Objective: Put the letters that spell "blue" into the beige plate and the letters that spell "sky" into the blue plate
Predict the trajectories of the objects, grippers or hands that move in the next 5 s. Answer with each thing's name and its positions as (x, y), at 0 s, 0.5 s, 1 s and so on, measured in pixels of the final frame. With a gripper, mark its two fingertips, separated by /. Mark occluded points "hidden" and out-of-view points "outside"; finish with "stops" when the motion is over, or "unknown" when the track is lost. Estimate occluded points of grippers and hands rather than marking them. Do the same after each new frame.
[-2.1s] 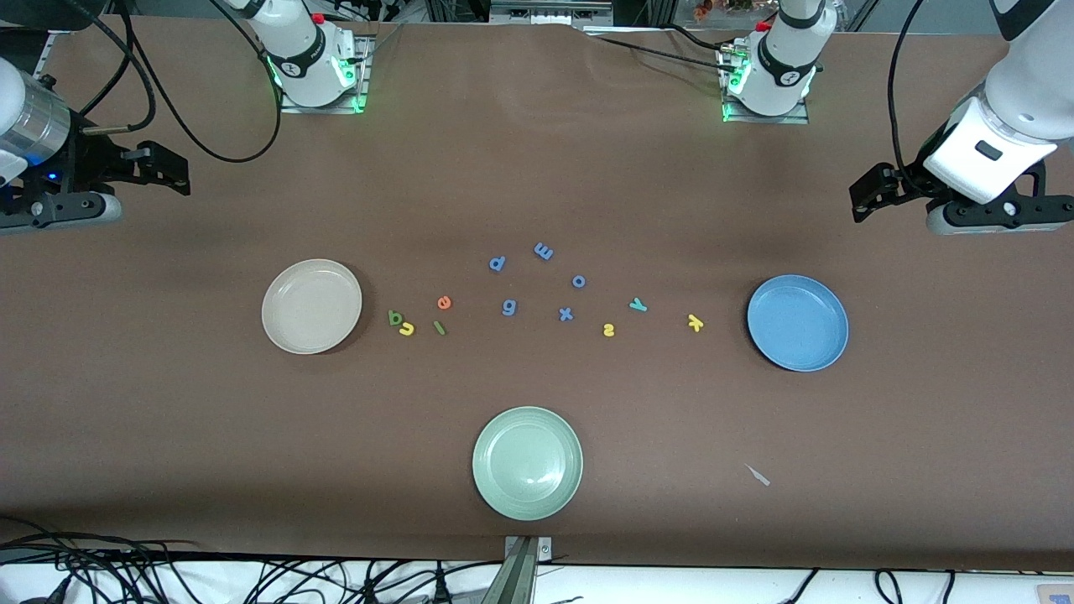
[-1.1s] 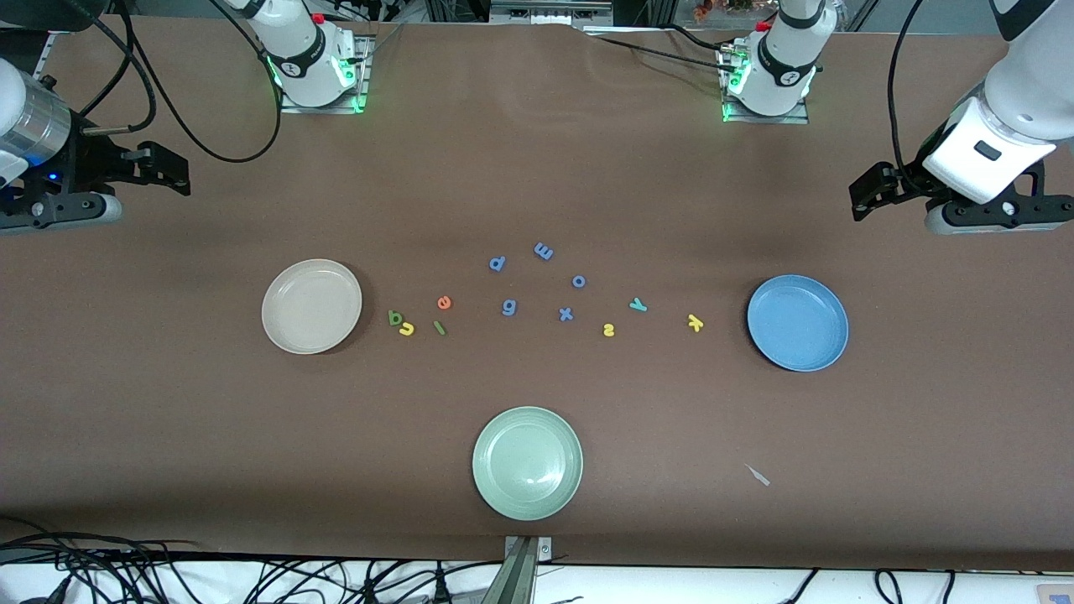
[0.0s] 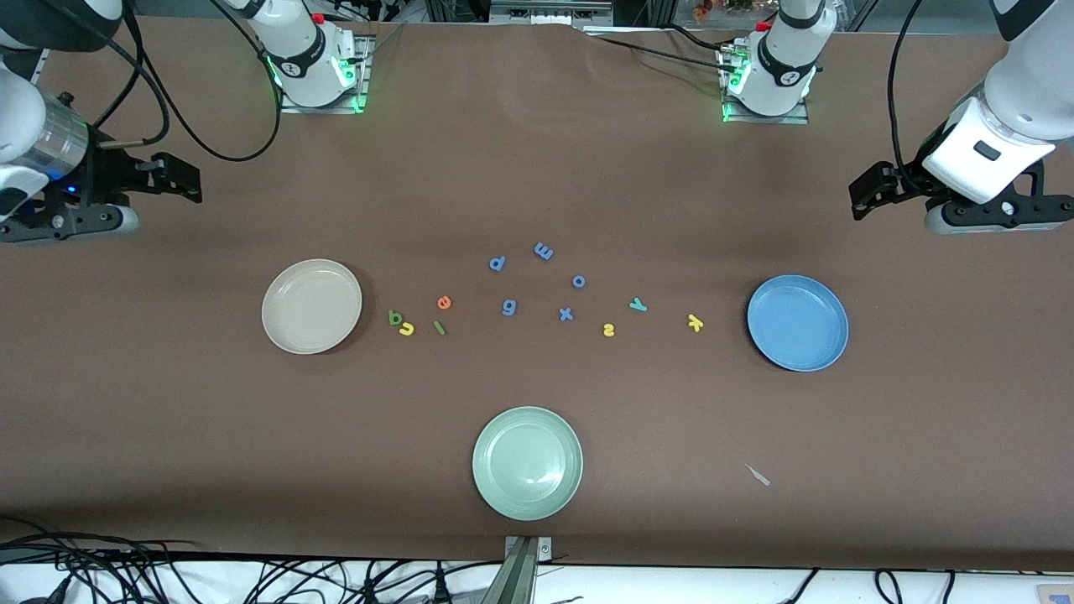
robot's left gripper: (857, 213)/(924, 209) (857, 213)/(924, 209) (818, 208)/(882, 208) (765, 263)/(819, 263) (719, 302)/(764, 287) (684, 321)/(719, 296) (682, 327)/(710, 305) (685, 327)/(708, 307) (691, 323)/(699, 316) (695, 321)/(703, 314) (757, 315)/(767, 310)
robot's right gripper: (132, 205)/(197, 197) (207, 243)/(266, 235) (289, 275)/(342, 268) (339, 304)/(385, 294) (360, 319)/(402, 305) (377, 323)/(419, 308) (386, 321)/(424, 306) (386, 321)/(418, 307) (386, 322)/(415, 309) (392, 321)/(407, 314) (393, 321)/(405, 315)

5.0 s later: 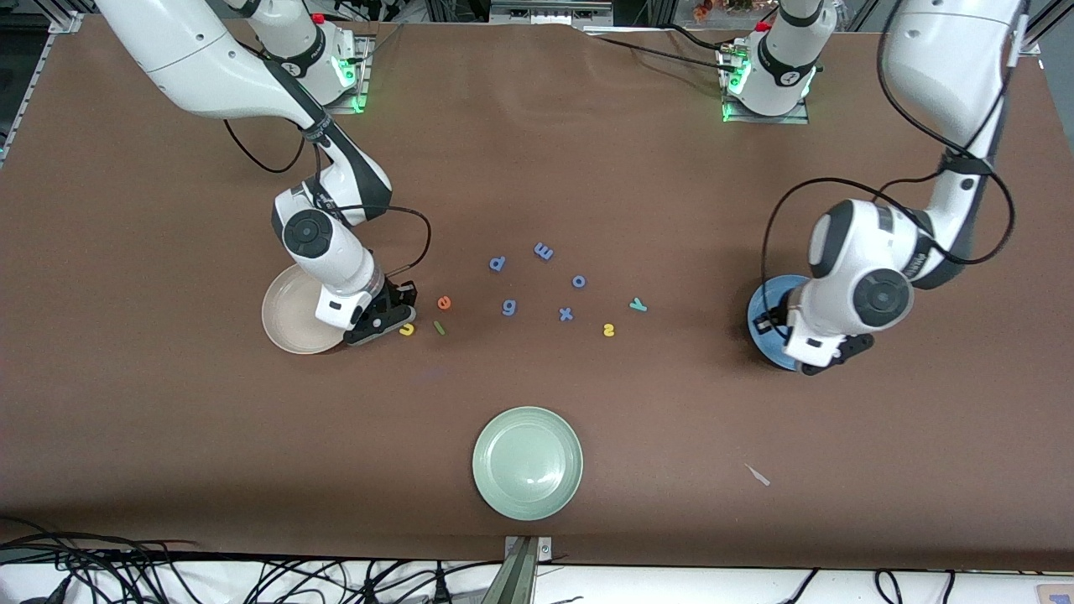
teal letter y: (638, 304) (638, 304) hidden hidden hidden hidden hidden hidden hidden hidden (767, 332)
robot's left gripper: (764, 316)/(774, 311) (767, 317)/(791, 310) (666, 309)/(705, 286) (623, 307)/(654, 282) (625, 312)/(648, 291) (627, 311)/(641, 297) (630, 309)/(638, 301) (688, 316)/(698, 309) (769, 328)/(783, 322) (704, 323)/(748, 311) (615, 317)/(659, 310)
robot's right gripper: (393, 321)/(404, 316) (365, 319)/(378, 313) (312, 324)/(326, 317) (330, 322)/(355, 309) (385, 322)/(408, 308) (398, 332)/(418, 315) (400, 337)/(418, 320) (400, 336)/(410, 327) (357, 330)/(367, 320) (306, 316)/(325, 301) (370, 315)/(399, 297)

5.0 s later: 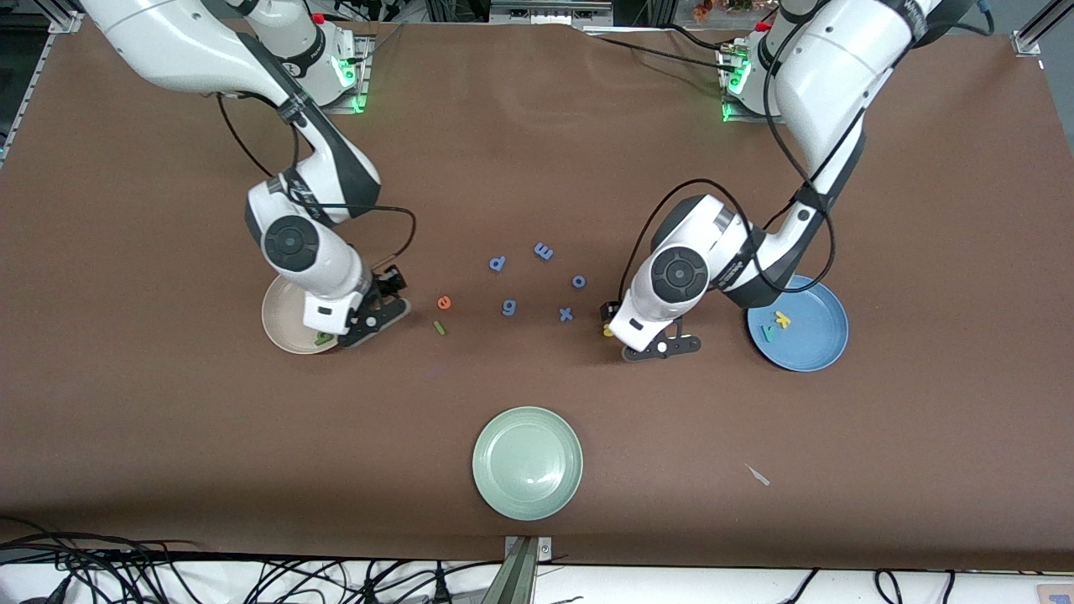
green letter l: (440, 327) hidden hidden hidden hidden hidden hidden hidden (346, 292) stops
yellow letter s: (609, 329) hidden hidden hidden hidden hidden hidden hidden (805, 352) stops
robot's left gripper: (617, 315)/(662, 308) (597, 329)/(639, 326) (602, 327)/(627, 326) (610, 328)/(619, 328) (653, 333)/(664, 333) (762, 325)/(773, 327) (756, 320)/(797, 327) (778, 326)/(838, 335) (839, 312)/(906, 314) (859, 269)/(925, 266) (847, 258)/(914, 256)
robot's right gripper: (365, 314)/(394, 296) (417, 329)/(445, 316) (427, 330)/(451, 319) (429, 332)/(432, 330) (340, 330)/(344, 328) (313, 295)/(331, 286) (354, 290)/(384, 280) (418, 299)/(447, 289) (429, 309)/(456, 299) stops

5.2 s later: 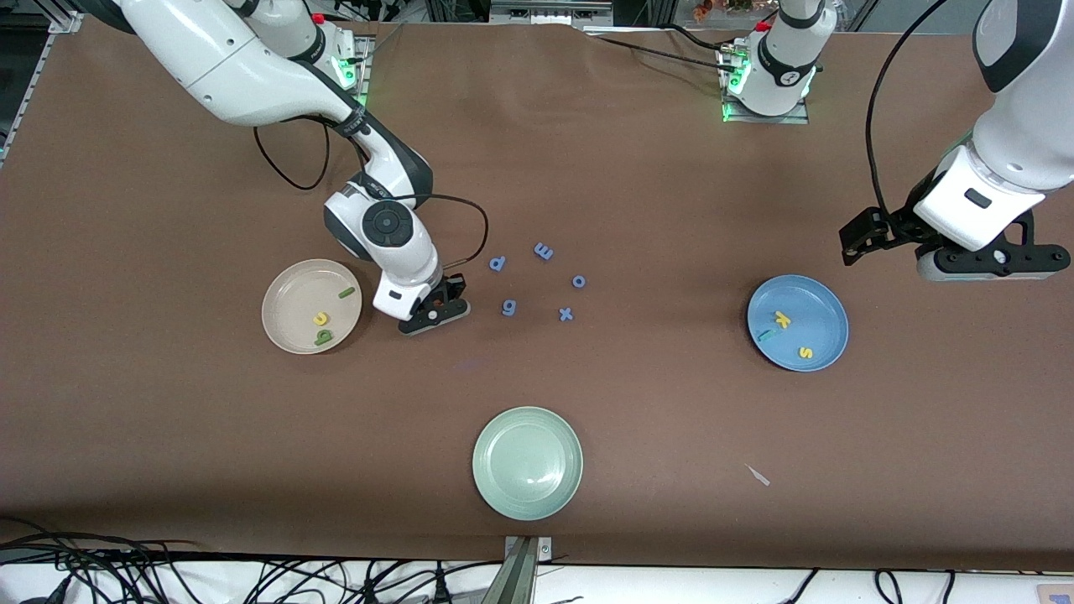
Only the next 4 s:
robot's left gripper: (847, 258)/(914, 256) (847, 258)/(913, 256) (846, 258)/(912, 256) (840, 257)/(907, 256) (836, 255)/(903, 255) (838, 247)/(905, 248) (848, 245)/(915, 247) (859, 235)/(928, 235) (858, 234)/(928, 234)
robot's right gripper: (433, 310)/(445, 306) (353, 302)/(366, 296) (291, 298)/(313, 287) (274, 299)/(319, 278) (210, 246)/(268, 227) (138, 193)/(207, 181) (106, 186)/(175, 178) stops

